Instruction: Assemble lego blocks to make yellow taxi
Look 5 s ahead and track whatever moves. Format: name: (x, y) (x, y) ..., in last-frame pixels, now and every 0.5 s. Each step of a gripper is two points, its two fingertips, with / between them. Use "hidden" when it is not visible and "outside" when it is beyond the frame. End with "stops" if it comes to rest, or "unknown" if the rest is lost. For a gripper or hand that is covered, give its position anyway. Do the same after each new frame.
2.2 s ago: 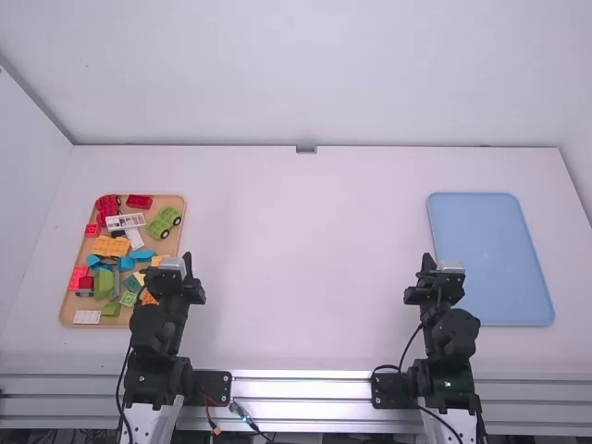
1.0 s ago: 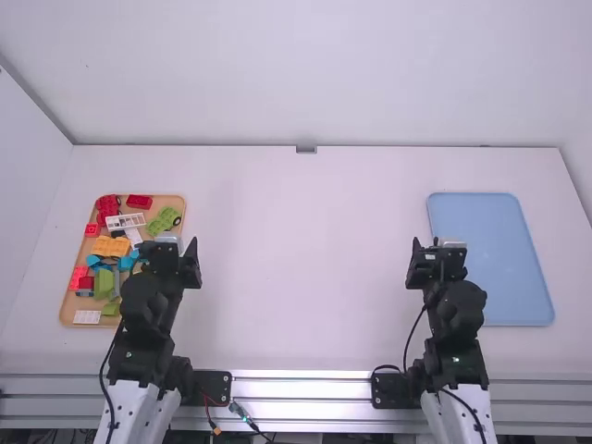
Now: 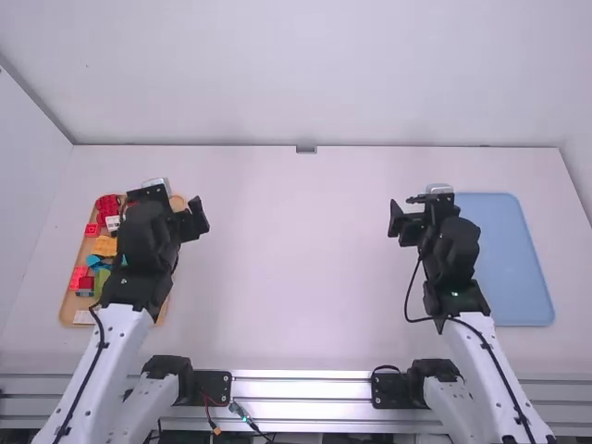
robot's left gripper: (159, 208)/(198, 199) (132, 214)/(168, 189) (104, 214)/(135, 184) (87, 237)/(112, 204) (96, 251)/(117, 218) (106, 264)/(124, 232) (107, 268)/(124, 236) (108, 269)/(124, 238) (110, 265)/(122, 243) (106, 263)/(122, 236) (106, 259)/(119, 241)
robot's right gripper: (392, 200)/(432, 197) (387, 194)/(430, 189) (385, 192)/(427, 186) (385, 190)/(428, 184) (385, 192)/(427, 185) (384, 194)/(427, 188) (384, 195)/(426, 189) (384, 196)/(426, 190) (384, 196)/(426, 190) (384, 196)/(426, 190) (377, 197)/(418, 189)

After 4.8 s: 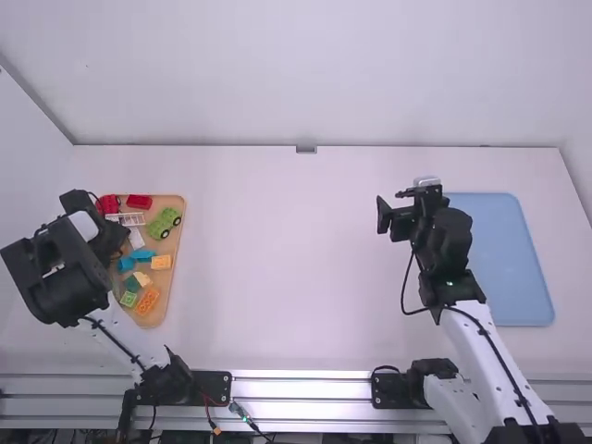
yellow wheeled car base: (110, 247) (110, 247) (105, 241) (184, 238) (262, 235) (285, 251) (293, 271) (296, 279) stops
robot's left gripper: (106, 260)/(121, 238) (106, 260)/(120, 241) (102, 258)/(116, 240) (123, 224)/(144, 213) (240, 214)/(256, 227) (284, 262)/(288, 284) (284, 274)/(288, 295) (289, 264)/(289, 297) (279, 249)/(284, 285) (188, 214)/(228, 216) (162, 242)/(187, 215)

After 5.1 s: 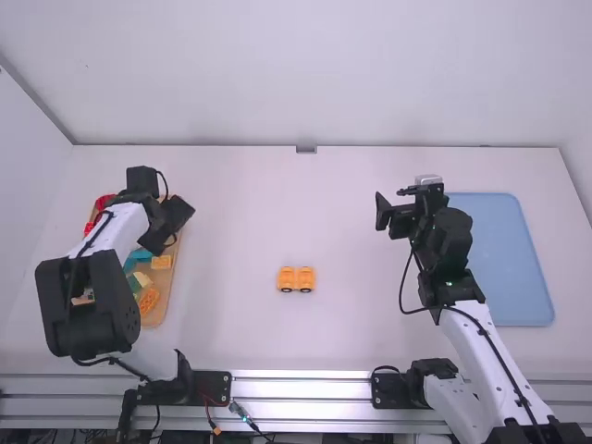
small yellow brick: (161, 263) (161, 263) (161, 263) (161, 263) (161, 263) hidden hidden hidden hidden (201, 186) (264, 192)
robot's left gripper: (165, 243)/(188, 215) (158, 259)/(174, 230) (155, 261)/(168, 229) (158, 270)/(168, 236) (161, 275)/(171, 243) (164, 272)/(170, 252) (165, 268)/(168, 256) (164, 267)/(167, 257) (158, 234)/(164, 225) (196, 183)/(204, 180) (275, 201)/(279, 207)
robot's right gripper: (377, 193)/(419, 187) (377, 193)/(419, 187) (377, 193)/(419, 187) (377, 193)/(419, 187) (376, 194)/(417, 188) (375, 194)/(417, 188) (375, 194)/(417, 188) (375, 194)/(417, 188) (364, 195)/(402, 183) (329, 186)/(353, 174) (300, 198)/(297, 181)

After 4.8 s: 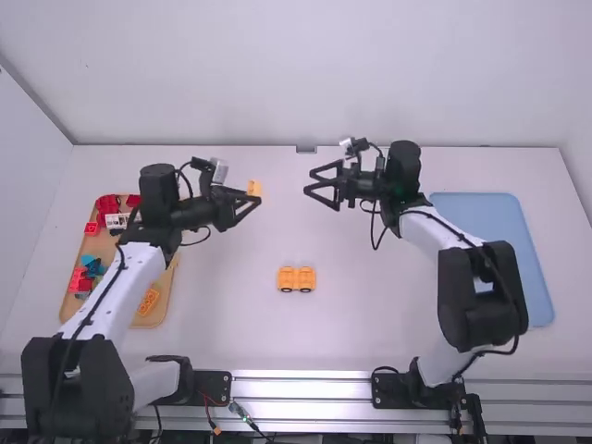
small yellow brick: (254, 191) (280, 195) (290, 197) (294, 199) (313, 209) (332, 218) (343, 231) (343, 248) (342, 263) (341, 270) (340, 276)
robot's left gripper: (253, 195)/(258, 199) (287, 201)/(290, 208) (291, 201)/(293, 208) (292, 203)/(293, 210) (291, 199)/(294, 211) (274, 200)/(293, 211) (253, 190)/(281, 198) (251, 192)/(279, 198) stops
robot's right gripper: (305, 190)/(310, 174) (297, 207)/(291, 188) (294, 207)/(289, 190) (290, 203)/(287, 192) (291, 199)/(290, 192) (308, 189)/(312, 187) (344, 229)/(354, 229) (349, 247)/(358, 253) (345, 255)/(348, 264) (347, 266)/(348, 276) (343, 272)/(343, 282)

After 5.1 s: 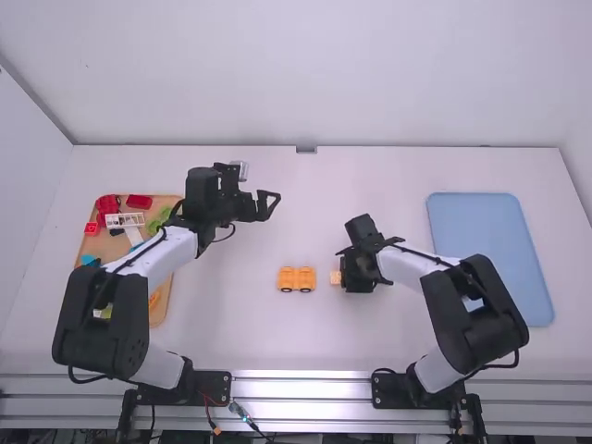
robot's left gripper: (251, 195)/(279, 196) (251, 196)/(279, 197) (251, 196)/(279, 197) (248, 195)/(276, 196) (252, 198)/(278, 210) (280, 222)/(285, 258) (282, 235)/(284, 273) (281, 234)/(284, 272) (281, 234)/(285, 272) (281, 236)/(284, 273) (287, 258)/(287, 293)
robot's right gripper: (343, 272)/(344, 282) (342, 262)/(344, 293) (338, 244)/(347, 279) (322, 218)/(352, 226) (341, 239)/(345, 202) (346, 267)/(344, 229) (334, 282)/(341, 248) (338, 290)/(345, 259) (339, 279)/(341, 265) stops

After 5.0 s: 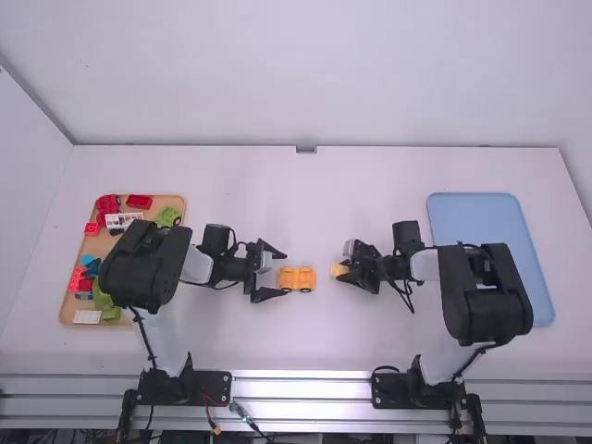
yellow wheeled car base: (296, 279) (296, 279) (297, 278) (301, 277) (305, 277) stops
small yellow brick: (339, 271) (323, 273) (309, 273) (304, 273) (300, 272) (305, 271) (311, 269) (315, 268) stops
robot's left gripper: (287, 258)/(287, 293) (298, 262)/(297, 295) (299, 265)/(298, 288) (299, 265)/(298, 288) (299, 265)/(298, 288) (299, 263)/(298, 290) (310, 260)/(308, 290) (314, 264)/(313, 285) stops
robot's right gripper: (337, 276)/(339, 266) (321, 279)/(321, 268) (306, 278)/(306, 268) (304, 281)/(304, 271) (307, 278)/(307, 268) (304, 275)/(304, 265) (306, 277)/(306, 267) (317, 274)/(317, 264) stops

